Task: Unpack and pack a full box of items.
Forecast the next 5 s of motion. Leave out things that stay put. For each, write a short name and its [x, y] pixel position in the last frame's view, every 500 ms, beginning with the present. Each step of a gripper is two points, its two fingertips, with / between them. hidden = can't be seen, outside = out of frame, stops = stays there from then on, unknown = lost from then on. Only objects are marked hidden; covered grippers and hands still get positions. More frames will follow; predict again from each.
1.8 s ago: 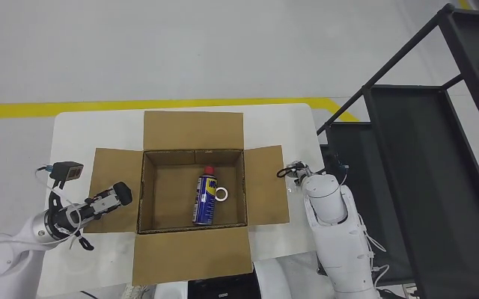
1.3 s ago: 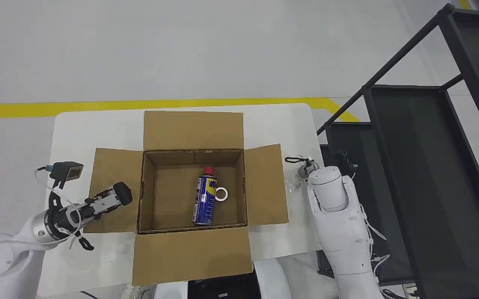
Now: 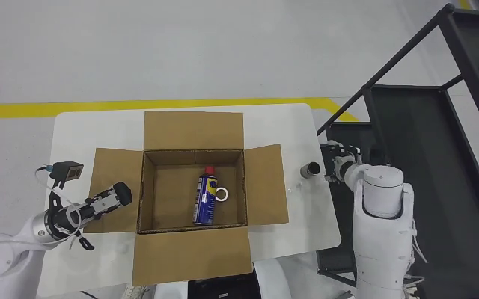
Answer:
blue spray can with red cap: [205, 197] [205, 197] [205, 197] [205, 197] [205, 197] [205, 197] [205, 197] [205, 197] [204, 193] [200, 188] [195, 189]
robot's right gripper: [330, 138]/[331, 177] [326, 133]/[319, 165] [248, 169]/[274, 184] [218, 189]/[254, 193] [215, 190]/[251, 194] [200, 192]/[237, 193] [173, 189]/[215, 193] [180, 186]/[220, 193] [183, 187]/[221, 193] [190, 185]/[210, 188] [184, 186]/[205, 189]

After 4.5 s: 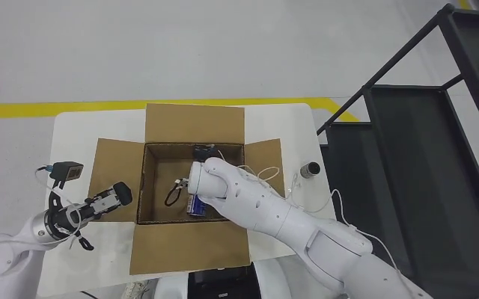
blue spray can with red cap: [200, 188] [195, 189] [219, 183] [250, 175] [274, 168] [274, 168] [324, 151] [341, 163] [353, 174] [346, 181] [335, 190]
robot's right gripper: [190, 185]/[210, 188] [184, 186]/[205, 189] [196, 172]/[217, 176] [247, 153]/[266, 159] [264, 163]/[280, 168] [265, 163]/[280, 168] [317, 145]/[325, 152] [354, 154]/[365, 162] [341, 169]/[360, 177] [331, 178]/[354, 185] [324, 181]/[348, 186]

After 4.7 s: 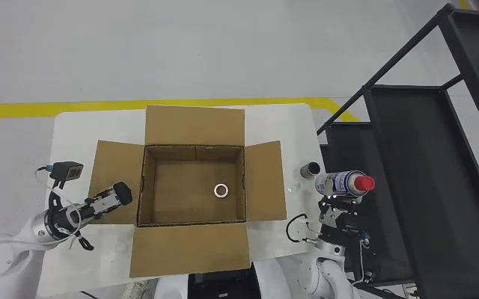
blue spray can with red cap: [344, 184] [329, 194] [324, 194] stops
robot's right gripper: [331, 178]/[354, 185] [316, 190]/[339, 195] [312, 189]/[332, 195] [313, 187]/[331, 194] [314, 186]/[333, 195] [305, 188]/[343, 204] [326, 199]/[373, 218] [287, 198]/[342, 188] [216, 224]/[262, 181] [198, 247]/[235, 197] [198, 247]/[235, 197]

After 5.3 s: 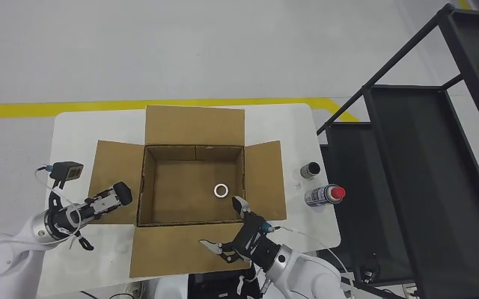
robot's right gripper: [198, 247]/[235, 197] [177, 246]/[214, 202] [186, 201]/[226, 187] [186, 200]/[226, 189] [192, 195]/[232, 190] [201, 186]/[233, 189] [216, 189]/[229, 190] [217, 188]/[226, 189] [215, 187]/[224, 189] [214, 188]/[216, 188] [216, 187]/[217, 187]

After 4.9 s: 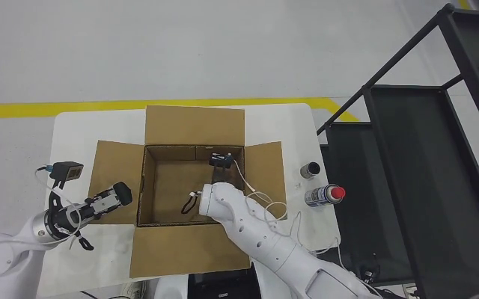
robot's right gripper: [218, 187]/[218, 187] [213, 184]/[213, 184] [226, 183]/[226, 183] [216, 183]/[217, 184] [229, 184]/[230, 184] [220, 184]/[233, 186] [221, 185]/[225, 186] [220, 182]/[225, 183] [219, 176]/[224, 177] [228, 178]/[232, 178] [228, 178]/[232, 178]

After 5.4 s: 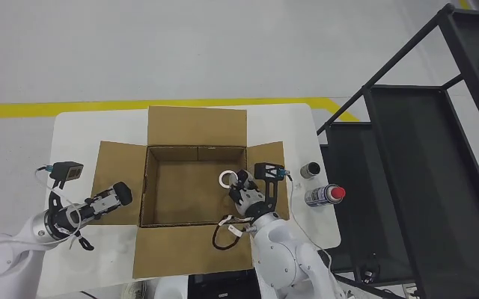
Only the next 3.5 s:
white tape ring: [228, 179] [278, 189] [301, 198] [299, 198] [290, 210] [284, 217] [287, 219] [285, 223]
robot's right gripper: [230, 174]/[235, 174] [279, 183]/[283, 183] [302, 192]/[305, 192] [302, 191]/[304, 191] [301, 208]/[304, 209] [281, 210]/[284, 211] [290, 214]/[293, 215] [286, 220]/[290, 221]

